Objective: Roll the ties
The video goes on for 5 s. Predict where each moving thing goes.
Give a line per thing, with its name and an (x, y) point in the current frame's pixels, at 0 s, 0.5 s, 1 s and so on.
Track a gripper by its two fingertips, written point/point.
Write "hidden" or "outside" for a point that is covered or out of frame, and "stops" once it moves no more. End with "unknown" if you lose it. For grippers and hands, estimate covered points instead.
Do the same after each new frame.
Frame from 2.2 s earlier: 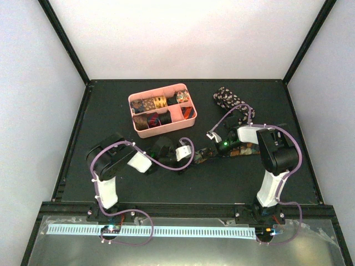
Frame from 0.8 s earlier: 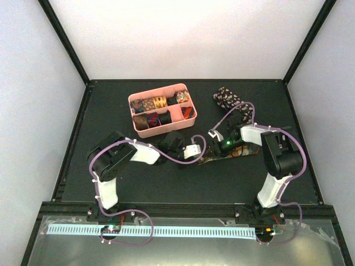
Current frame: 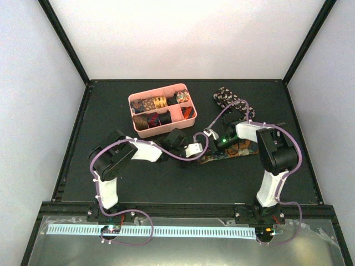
left gripper: (204, 158)/(202, 152) (193, 165)/(190, 152) (198, 165)/(195, 152) (202, 162)/(200, 152) (207, 158)/(206, 152) (208, 158)/(206, 152) (196, 163)/(195, 151) (198, 163)/(196, 150) (202, 161)/(201, 150) (206, 158)/(205, 151) (207, 157)/(206, 151)

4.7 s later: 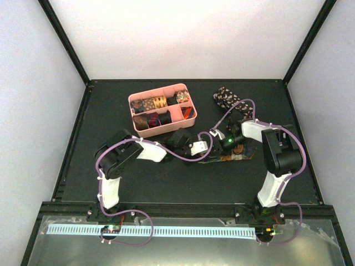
orange and green patterned tie: (226, 154) (225, 154) (224, 154) (222, 155) (218, 156) (216, 157) (216, 157) (216, 156) (215, 157) (209, 157) (203, 158)
left gripper: (207, 157)/(206, 151) (203, 159)/(202, 150) (199, 162)/(198, 149) (199, 162)/(198, 150) (200, 162)/(199, 152) (201, 161)/(200, 153) (202, 159)/(200, 153) (199, 161)/(197, 152) (193, 164)/(191, 151) (189, 166)/(187, 152) (186, 166)/(184, 154)
right gripper: (214, 148)/(217, 155) (211, 149)/(214, 155) (210, 150)/(212, 155) (209, 152)/(212, 156) (208, 153)/(210, 158) (210, 151)/(213, 157) (211, 147)/(216, 155) (207, 150)/(211, 156) (205, 152)/(207, 156) (201, 153)/(203, 157) (197, 154)/(199, 158)

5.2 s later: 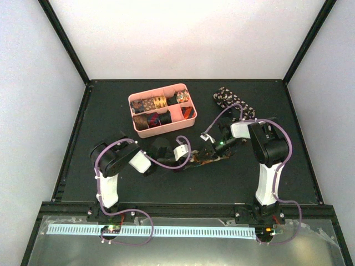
orange and green patterned tie: (205, 157) (210, 156) (212, 155) (209, 156) (205, 155) (205, 155) stops
left gripper: (190, 165)/(188, 154) (196, 162)/(195, 155) (198, 161)/(196, 154) (190, 165)/(189, 153) (192, 165)/(190, 151) (197, 165)/(195, 152) (202, 161)/(200, 151) (206, 157)/(204, 150) (206, 157)/(205, 150) (202, 159)/(201, 150) (198, 162)/(197, 149)
right gripper: (198, 154)/(200, 158) (205, 149)/(210, 156) (202, 148)/(207, 154) (208, 149)/(210, 154) (207, 150)/(209, 155) (207, 151)/(209, 155) (207, 151)/(209, 155) (211, 146)/(216, 153) (211, 146)/(215, 152) (208, 147)/(212, 152) (208, 148)/(210, 153)

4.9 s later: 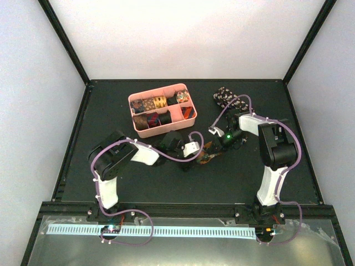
orange and green patterned tie: (207, 154) (206, 153) (206, 152) (206, 152) (206, 153) (202, 154) (198, 155) (201, 154) stops
left gripper: (198, 162)/(197, 149) (199, 162)/(198, 148) (204, 159)/(203, 147) (207, 158)/(206, 148) (205, 157)/(204, 149) (200, 157)/(199, 149) (195, 156)/(194, 149) (200, 156)/(199, 149) stops
right gripper: (207, 148)/(210, 152) (208, 148)/(211, 153) (208, 149)/(210, 154) (209, 148)/(211, 153) (213, 143)/(217, 150) (209, 146)/(212, 152) (205, 149)/(207, 153) (209, 141)/(213, 148) (208, 141)/(212, 148) (206, 144)/(210, 150) (207, 145)/(211, 150)

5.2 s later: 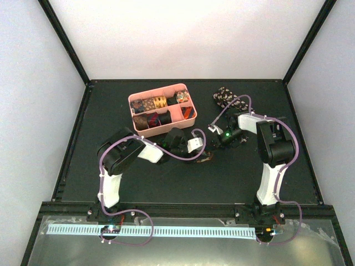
left gripper: (202, 156)/(202, 149) (207, 156)/(206, 149) (208, 156)/(207, 149) (208, 156)/(207, 148) (206, 156)/(206, 148) (195, 160)/(196, 147) (194, 161)/(196, 148) (200, 161)/(202, 147) (199, 161)/(200, 147) (200, 159)/(202, 147) (190, 155)/(196, 143)
right gripper: (209, 145)/(212, 150) (218, 143)/(221, 150) (213, 145)/(215, 151) (212, 146)/(215, 152) (211, 147)/(213, 153) (208, 147)/(210, 154) stops

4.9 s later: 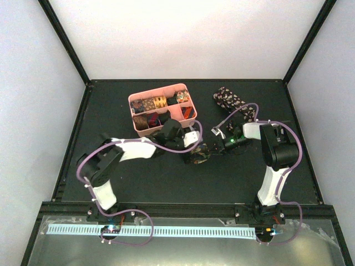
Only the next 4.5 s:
orange and green patterned tie: (200, 154) (199, 145) (196, 126) (192, 125) (188, 127) (185, 125) (182, 123) (174, 102) (175, 104) (176, 113)
left gripper: (192, 158)/(197, 145) (180, 139)/(185, 132) (186, 128)/(186, 125) (193, 130)/(192, 125) (195, 131)/(194, 125) (191, 129)/(190, 123) (188, 126)/(187, 121) (178, 107)/(180, 100) (176, 109)/(181, 103) (175, 116)/(181, 112)
right gripper: (207, 148)/(210, 154) (206, 140)/(207, 146) (202, 123)/(202, 128) (198, 123)/(198, 128) (196, 124)/(196, 130) (195, 126)/(195, 130) (194, 128)/(194, 130) (197, 129)/(197, 131) (199, 130)/(199, 131) (200, 129)/(200, 131)

